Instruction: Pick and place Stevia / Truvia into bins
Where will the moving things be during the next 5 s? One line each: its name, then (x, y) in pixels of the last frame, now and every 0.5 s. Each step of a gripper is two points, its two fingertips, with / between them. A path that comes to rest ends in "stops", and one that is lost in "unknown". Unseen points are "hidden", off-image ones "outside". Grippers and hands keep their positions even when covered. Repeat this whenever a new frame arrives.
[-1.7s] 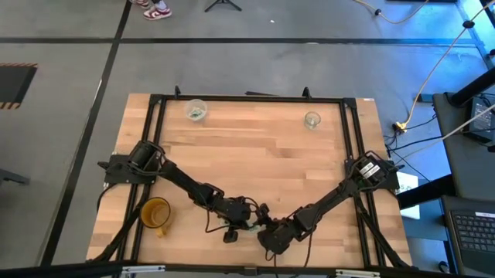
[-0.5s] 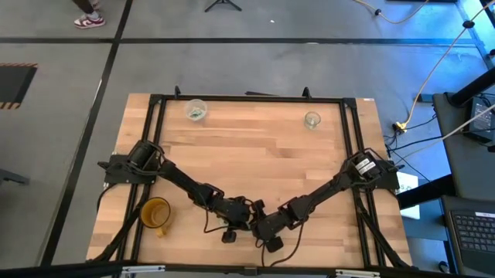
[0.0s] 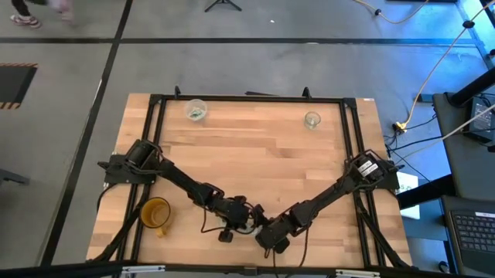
robot's right gripper: (259, 237)/(253, 229) (258, 232)/(252, 225) (254, 228)/(248, 220) (253, 230)/(248, 222) (263, 228)/(256, 222) (260, 228)/(253, 223) (255, 232)/(248, 226) stops

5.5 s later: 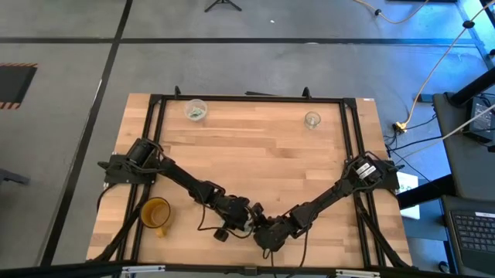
green sweetener packet: (248, 224) (248, 224) (249, 224) (244, 204) (239, 185) (235, 167) (233, 158) (231, 150) stops
robot's left gripper: (241, 229)/(241, 229) (241, 230)/(240, 230) (242, 229)/(242, 230) (239, 207)/(237, 212) (230, 175)/(229, 182) (225, 154)/(225, 162) (228, 141)/(229, 149) (231, 141)/(232, 150) (231, 144)/(231, 153) (233, 144)/(233, 149) (232, 144)/(232, 144)
robot's right gripper: (252, 230)/(249, 226) (251, 231)/(249, 227) (251, 230)/(250, 229) (252, 229)/(251, 228) (242, 203)/(242, 202) (238, 167)/(238, 166) (237, 155)/(237, 154) (237, 151)/(237, 150) stops

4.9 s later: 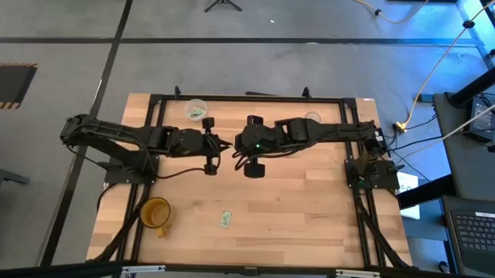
green sweetener packet: (230, 147) hidden hidden hidden hidden hidden hidden (196, 113) stops
robot's left gripper: (232, 144)/(232, 145) (230, 137)/(230, 137) (200, 109)/(200, 109) (194, 113)/(194, 113) (197, 110)/(198, 111) (198, 102)/(201, 106) (216, 114)/(217, 119) (212, 167)/(211, 174) (218, 208)/(216, 214) (217, 216)/(215, 220) (217, 216)/(215, 220)
robot's right gripper: (238, 149)/(238, 148) (250, 149)/(251, 140) (254, 143)/(255, 134) (247, 137)/(248, 128) (246, 137)/(247, 128) (246, 137)/(247, 128) (241, 160)/(241, 151) (240, 198)/(238, 190) (233, 208)/(233, 208) (227, 215)/(227, 215) (230, 216)/(230, 216)

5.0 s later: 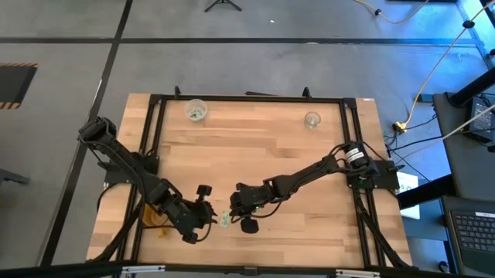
green sweetener packet: (225, 219) (225, 219) (225, 217) (226, 213) hidden hidden hidden (226, 211) stops
robot's left gripper: (217, 216)/(215, 220) (217, 215)/(216, 219) (216, 210)/(215, 215) (216, 207)/(215, 211) (221, 211)/(220, 217) (225, 211)/(222, 217) (226, 209)/(223, 214) (227, 206)/(224, 211) (226, 207)/(223, 210) (224, 210)/(224, 211) (224, 211)/(224, 211)

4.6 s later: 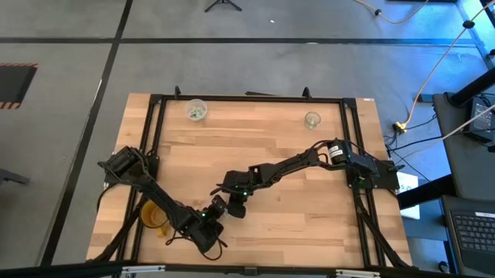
green sweetener packet: (226, 211) (224, 209) (223, 203) (205, 131) hidden (196, 115) stops
robot's left gripper: (224, 210)/(224, 211) (224, 211)/(224, 211) (221, 205)/(221, 205) (213, 147)/(213, 148) (195, 111)/(195, 111) (195, 109)/(195, 109) (195, 107)/(196, 108) (195, 105)/(198, 107) (193, 99)/(195, 102) (180, 112)/(181, 115) (181, 119)/(182, 123)
robot's right gripper: (229, 209)/(229, 209) (228, 213)/(228, 210) (242, 192)/(242, 185) (262, 180)/(262, 173) (260, 171)/(261, 164) (259, 165)/(261, 159) (260, 166)/(261, 159) (261, 165)/(263, 158) (278, 143)/(280, 135) (301, 146)/(300, 138) (309, 152)/(308, 144)

